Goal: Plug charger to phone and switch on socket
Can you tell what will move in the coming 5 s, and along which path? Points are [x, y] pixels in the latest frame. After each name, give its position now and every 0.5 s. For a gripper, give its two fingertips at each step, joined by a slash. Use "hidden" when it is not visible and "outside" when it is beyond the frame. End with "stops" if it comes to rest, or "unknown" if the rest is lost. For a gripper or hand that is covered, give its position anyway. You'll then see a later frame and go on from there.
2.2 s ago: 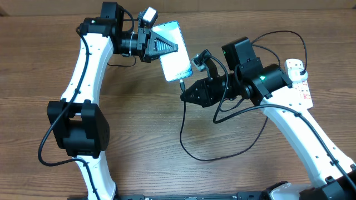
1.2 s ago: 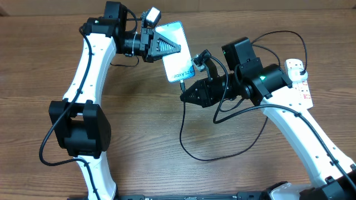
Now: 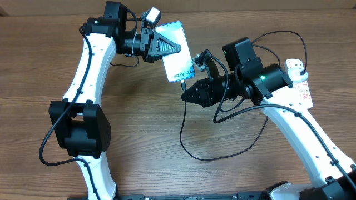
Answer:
Galaxy S24+ phone: [175, 52] [175, 52] [174, 51] [174, 51] [174, 54] [172, 59] [169, 67] [154, 84] [137, 91] [138, 93] [138, 95]
black charger cable plug: [184, 86] [184, 84] [182, 83] [182, 82] [182, 86] [179, 91] [172, 98] [156, 109] [136, 114] [137, 116] [138, 119]
robot's left gripper: [180, 48]/[180, 48] [180, 48]/[180, 48] [179, 47]/[179, 47] [179, 47]/[179, 47] [179, 52]/[179, 52] [180, 54]/[180, 54] [172, 66]/[172, 66] [156, 83]/[156, 83] [140, 90]/[140, 89] [138, 90]/[139, 90] [141, 98]/[142, 98]
robot's right gripper: [185, 97]/[185, 97] [185, 95]/[185, 95] [183, 91]/[183, 91] [184, 90]/[184, 90] [184, 93]/[184, 93] [184, 91]/[189, 89] [188, 94]/[197, 92] [193, 99]/[203, 97] stops

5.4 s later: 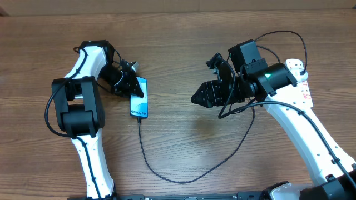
robot's left gripper: [140, 97]/[143, 96] [137, 98]/[142, 96] [135, 98]/[143, 96] [130, 98]/[140, 95] [123, 94]/[134, 92] [103, 52]/[118, 51] [84, 48]/[117, 46] stops
robot's right gripper: [194, 100]/[206, 98] [195, 100]/[206, 98] [195, 100]/[206, 99] [195, 101]/[207, 99] [195, 101]/[207, 99] [197, 101]/[208, 99] [210, 92]/[220, 92] [255, 82]/[264, 85] [282, 86]/[291, 92] [284, 87]/[295, 94] [285, 81]/[294, 88]

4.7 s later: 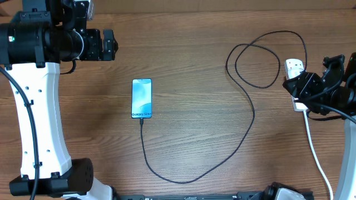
robot's right gripper: [285, 85]/[296, 93] [294, 79]/[298, 84] [330, 76]/[330, 76] [334, 78]/[334, 78] [322, 80]/[322, 80] [309, 80]/[309, 80] [309, 81]/[309, 81] [306, 81]/[306, 81] stops

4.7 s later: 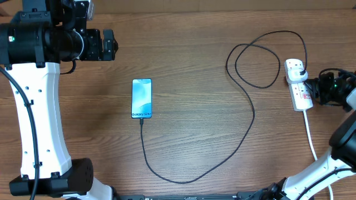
robot's right gripper: [305, 83]/[305, 83] [303, 84]/[303, 84] [302, 85]/[302, 85] [323, 82]/[323, 82] [306, 73]/[306, 73] [261, 83]/[261, 83] [256, 92]/[256, 92] [257, 88]/[270, 90] [253, 82]/[281, 87] [253, 77]/[283, 78] [262, 85]/[295, 82]

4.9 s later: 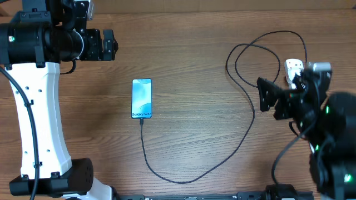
robot's left gripper: [84, 49]/[117, 47] [84, 49]/[117, 47] [84, 49]/[117, 47] [84, 49]/[117, 47] [84, 49]/[117, 47] [84, 49]/[117, 47] [84, 49]/[117, 47] [75, 51]/[110, 50] [70, 68]/[107, 68] [86, 90]/[119, 93] [92, 105]/[124, 108]
robot's right gripper: [261, 81]/[293, 78] [262, 93]/[296, 89] [257, 106]/[289, 102] [253, 111]/[283, 107] [250, 114]/[278, 110] stops

